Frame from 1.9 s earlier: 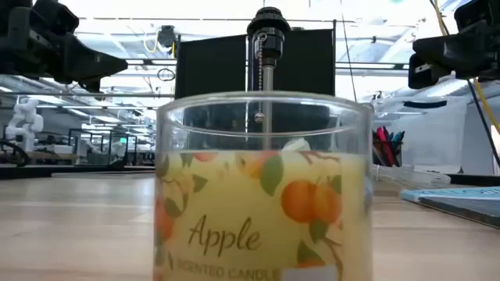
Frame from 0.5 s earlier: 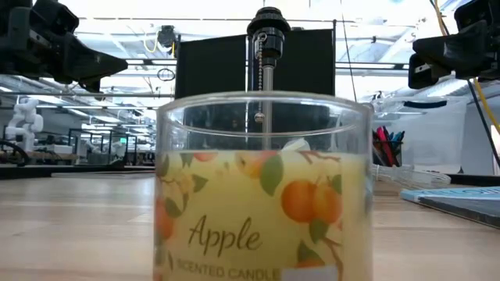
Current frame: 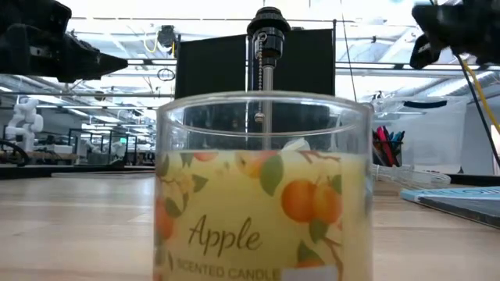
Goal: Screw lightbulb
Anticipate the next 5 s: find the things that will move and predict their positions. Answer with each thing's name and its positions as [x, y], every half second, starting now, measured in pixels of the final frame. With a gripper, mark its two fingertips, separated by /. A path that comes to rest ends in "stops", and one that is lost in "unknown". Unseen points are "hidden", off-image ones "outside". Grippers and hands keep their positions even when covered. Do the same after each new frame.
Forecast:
white light bulb: [295, 159] [295, 159] [295, 159] [295, 159] [295, 159] [295, 159] [291, 159] [286, 150] [282, 103] [291, 34] hidden
robot's left gripper: [132, 56]/[132, 56] [119, 0]/[119, 0] outside [140, 14]/[140, 14] [159, 44]/[159, 33] [166, 57]/[169, 42] [168, 59]/[170, 44] [168, 58]/[170, 43] [168, 58]/[170, 43] [186, 23]/[188, 6] outside
robot's right gripper: [405, 11]/[405, 11] [341, 52]/[341, 52] [305, 68]/[305, 68] [326, 105]/[327, 106] [324, 136]/[327, 140] [312, 163]/[322, 165] [300, 177]/[310, 178] [292, 171]/[298, 172] [279, 121]/[284, 124] [282, 49]/[286, 56] outside

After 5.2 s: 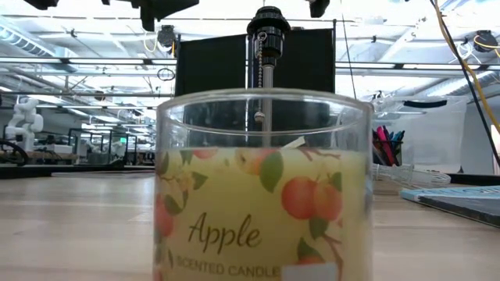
robot's right gripper: outside outside outside outside outside outside outside outside outside outside outside/[241, 1]

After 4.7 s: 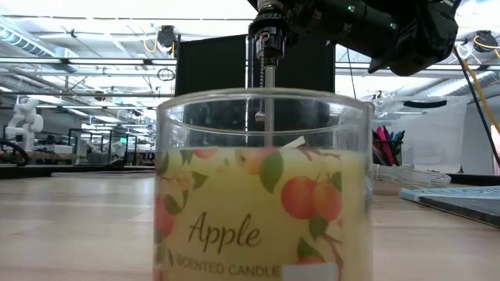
robot's right gripper: outside outside/[242, 1] outside/[251, 3] outside/[270, 4] outside outside outside outside outside outside outside

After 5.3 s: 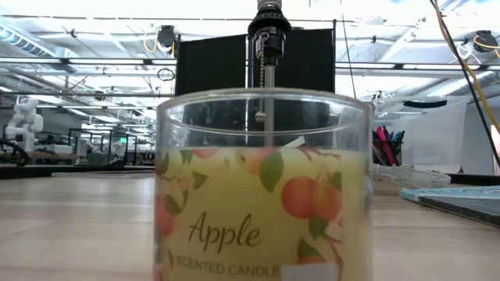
robot's right gripper: outside outside outside outside outside/[283, 9] outside/[264, 14] outside/[262, 15] [261, 0]/[262, 15] stops

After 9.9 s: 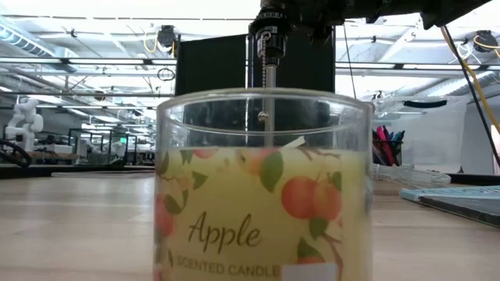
robot's right gripper: [263, 1]/[264, 15] outside/[264, 19] outside/[265, 14] outside outside outside outside outside outside outside outside

